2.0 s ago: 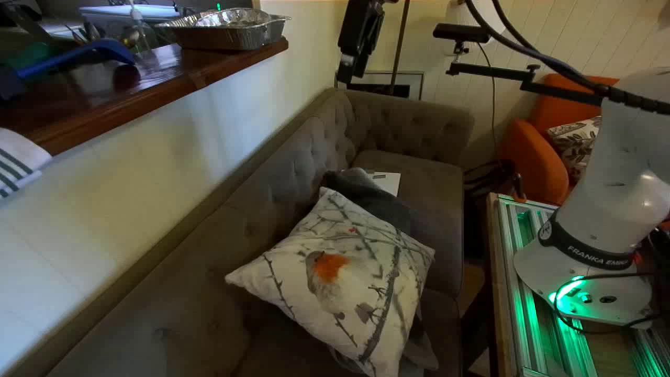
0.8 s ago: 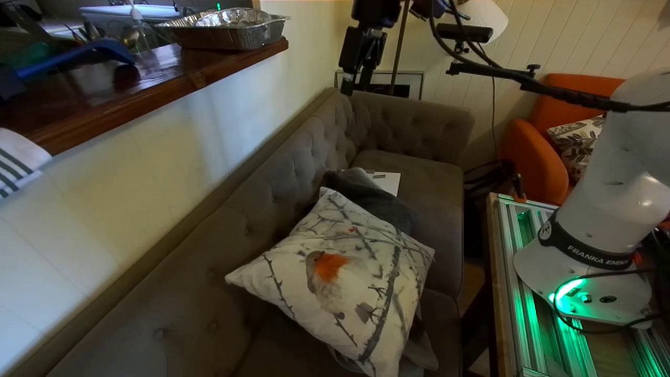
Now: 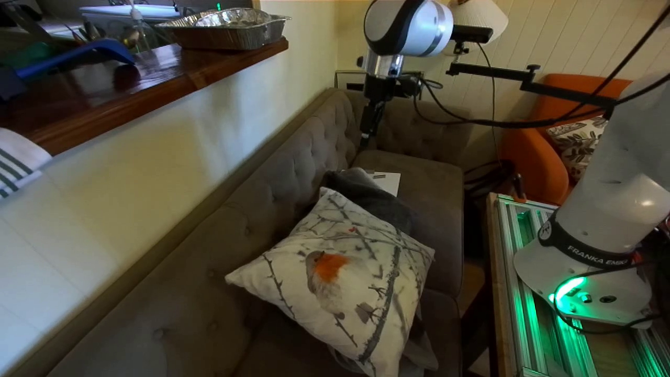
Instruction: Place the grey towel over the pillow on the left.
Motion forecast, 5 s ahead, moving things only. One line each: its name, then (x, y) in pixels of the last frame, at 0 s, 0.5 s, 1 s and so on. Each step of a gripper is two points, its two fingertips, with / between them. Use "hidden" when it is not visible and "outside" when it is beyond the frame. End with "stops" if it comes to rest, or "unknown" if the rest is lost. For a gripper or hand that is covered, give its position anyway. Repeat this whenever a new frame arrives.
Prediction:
dark grey towel: (368, 203) (368, 203) (368, 203) (368, 203) (368, 203) (368, 203) (368, 203) (369, 201) (369, 196) (369, 190) (367, 186)
gripper: (372, 135)/(365, 145) (374, 158)/(368, 169) (372, 157)/(365, 168) (369, 160)/(361, 171) (365, 172)/(358, 183) (365, 179)/(360, 190) (365, 190)/(362, 197) (365, 189)/(364, 190) (373, 173)/(372, 173) (378, 159)/(378, 159) (381, 148)/(382, 148)

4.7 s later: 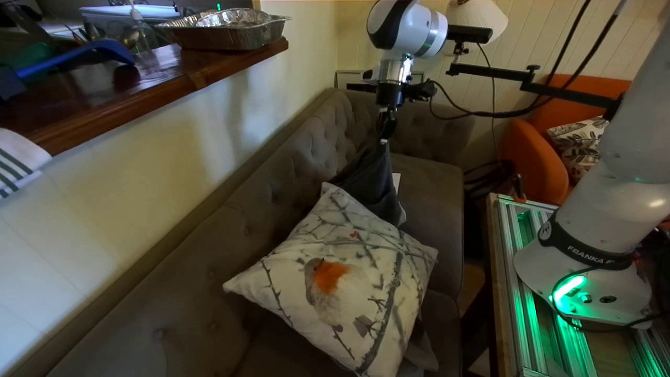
dark grey towel: (368, 186) (367, 185) (368, 195) (370, 203) stops
gripper: (381, 153)/(381, 153) (379, 153)/(380, 153) (385, 183)/(385, 182) (386, 205)/(386, 205) (364, 214)/(371, 212) (369, 185)/(384, 183) (375, 170)/(383, 172) (359, 178)/(356, 184) (357, 181)/(346, 188) (362, 196)/(350, 199) (353, 199)/(350, 199)

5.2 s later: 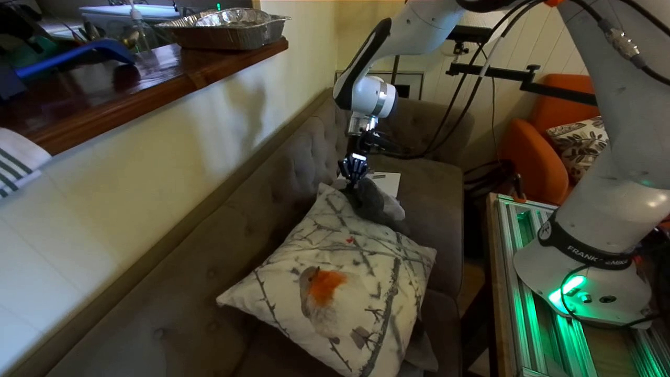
dark grey towel: (365, 202) (358, 193) (358, 192) (354, 187) (348, 179) (344, 167) (353, 147) (353, 146) (343, 178) (336, 203) (329, 216)
gripper: (351, 192)/(351, 192) (349, 160)/(348, 160) (350, 155)/(350, 155) (344, 174)/(344, 174) (337, 175)/(337, 175) (340, 93)/(341, 93) (363, 43)/(363, 43) (374, 35)/(375, 35) (342, 143)/(343, 143) (341, 137)/(342, 137) (313, 157)/(314, 157)

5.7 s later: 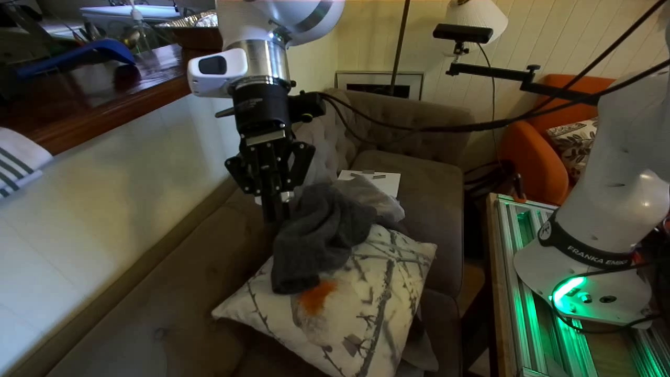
gripper: (274, 220)/(286, 219) (277, 177)/(314, 172) (336, 184)/(371, 180) (393, 204)/(419, 206) (381, 197)/(404, 203) (394, 189)/(402, 201) (399, 208)/(400, 217) (396, 217)/(394, 224) (395, 219)/(392, 224) (396, 211)/(392, 215) (394, 220)/(391, 220)

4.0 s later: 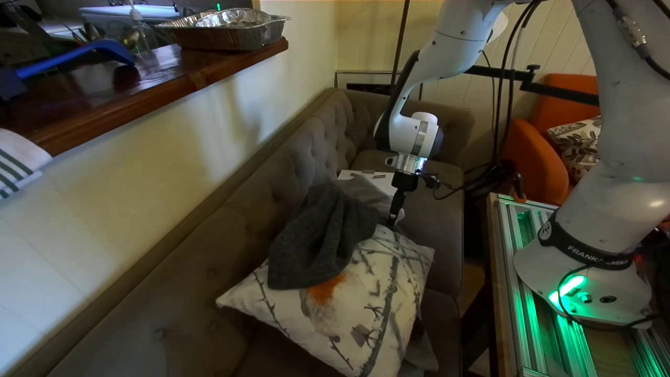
gripper: (395, 219)/(392, 224) (396, 211)/(392, 215) (394, 220)/(391, 220) (390, 226)/(387, 226) (387, 230)/(386, 229) (390, 228)/(390, 228) (398, 217)/(398, 217) (398, 217)/(397, 215) (398, 221)/(396, 217) (393, 229)/(392, 223) (393, 236)/(391, 227)

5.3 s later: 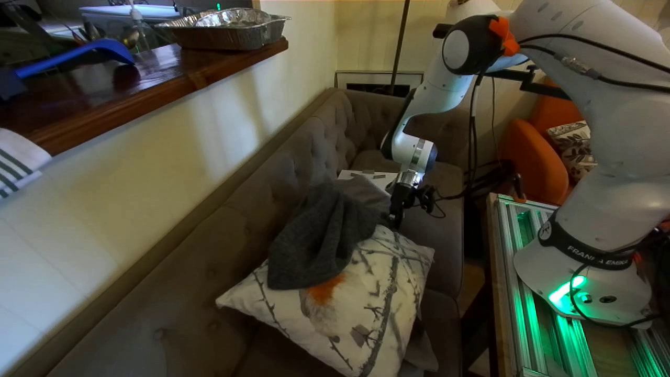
dark grey towel: (322, 234) (323, 233) (324, 233) (325, 232) (326, 235) (321, 239) (315, 245) (317, 249) (323, 250) (326, 237) (325, 240)
white pillow with bird print: (336, 284) (336, 284) (336, 283) (336, 284) (335, 286) (334, 290) (333, 294) (335, 297) (338, 299) (336, 289) (336, 291)
gripper: (393, 238)/(392, 228) (391, 238)/(390, 232) (394, 228)/(394, 228) (398, 215)/(398, 215) (407, 211)/(407, 212) (414, 209)/(415, 209) (401, 207)/(402, 208) (412, 231)/(414, 231) (432, 244)/(434, 244) (425, 245)/(444, 244) (396, 213)/(427, 220)

